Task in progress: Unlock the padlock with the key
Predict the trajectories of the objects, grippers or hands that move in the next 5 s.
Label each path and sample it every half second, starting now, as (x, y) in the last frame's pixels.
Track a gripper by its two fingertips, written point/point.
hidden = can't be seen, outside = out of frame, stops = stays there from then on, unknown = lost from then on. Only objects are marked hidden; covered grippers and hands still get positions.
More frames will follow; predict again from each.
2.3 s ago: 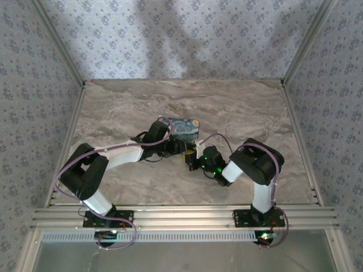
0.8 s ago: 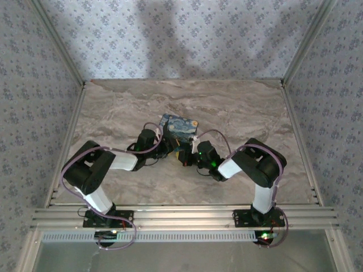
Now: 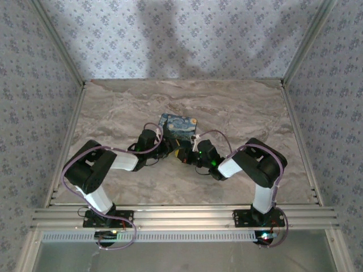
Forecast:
Starry Night patterned tin box: (177, 130) (177, 130) (178, 131) (178, 133) (178, 134) (180, 136) stops
robot's right gripper: (176, 153)/(177, 153) (177, 151)/(177, 151) (181, 151)/(185, 153) (189, 143)/(198, 138) (190, 157)/(196, 144) (186, 167)/(190, 153) (185, 163)/(189, 152) (183, 159)/(185, 153) (182, 156)/(183, 153) (182, 153)/(183, 153) (183, 152)/(183, 151)

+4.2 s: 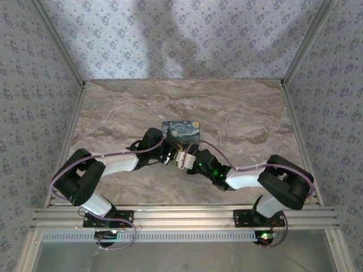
small blue padlock: hidden hidden hidden (180, 152) (188, 151) stops
robot's left gripper: (180, 151)/(181, 150) (180, 150)/(180, 149) (180, 149)/(180, 148) (177, 153)/(181, 147) (159, 146)/(167, 136) (158, 144)/(167, 135) (161, 145)/(171, 137) stops
robot's right gripper: (182, 155)/(183, 153) (183, 153)/(183, 152) (182, 152)/(183, 152) (185, 155)/(186, 155) (190, 159)/(191, 159) (192, 160)/(196, 161) (193, 152)/(202, 151) (186, 152)/(194, 150) (183, 151)/(189, 149) (185, 150)/(189, 149) (187, 150)/(188, 150)

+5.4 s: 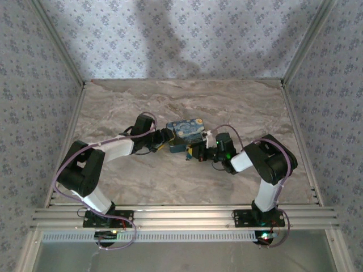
small blue padlock: (189, 153) (193, 152) (195, 150) (198, 145) (204, 141) (210, 158) (209, 178) stops
small silver key: (188, 159) (191, 158) (192, 155) (196, 151) (201, 147) (208, 164) (208, 184) stops
robot's left gripper: (164, 145)/(173, 138) (167, 148)/(176, 141) (167, 148)/(176, 142) (167, 149)/(176, 142) (159, 147)/(171, 138) (145, 133)/(160, 128) (139, 132)/(156, 129) (139, 133)/(156, 129) (124, 126)/(144, 123) (100, 125)/(122, 123) (93, 137)/(113, 133)
robot's right gripper: (190, 150)/(190, 150) (194, 149)/(195, 149) (197, 146)/(197, 146) (199, 143)/(199, 143) (206, 138)/(206, 138) (213, 151)/(213, 151) (209, 179)/(210, 179) (206, 176)/(208, 176) (215, 151)/(222, 151) (247, 132)/(266, 137) (250, 137)/(269, 142)

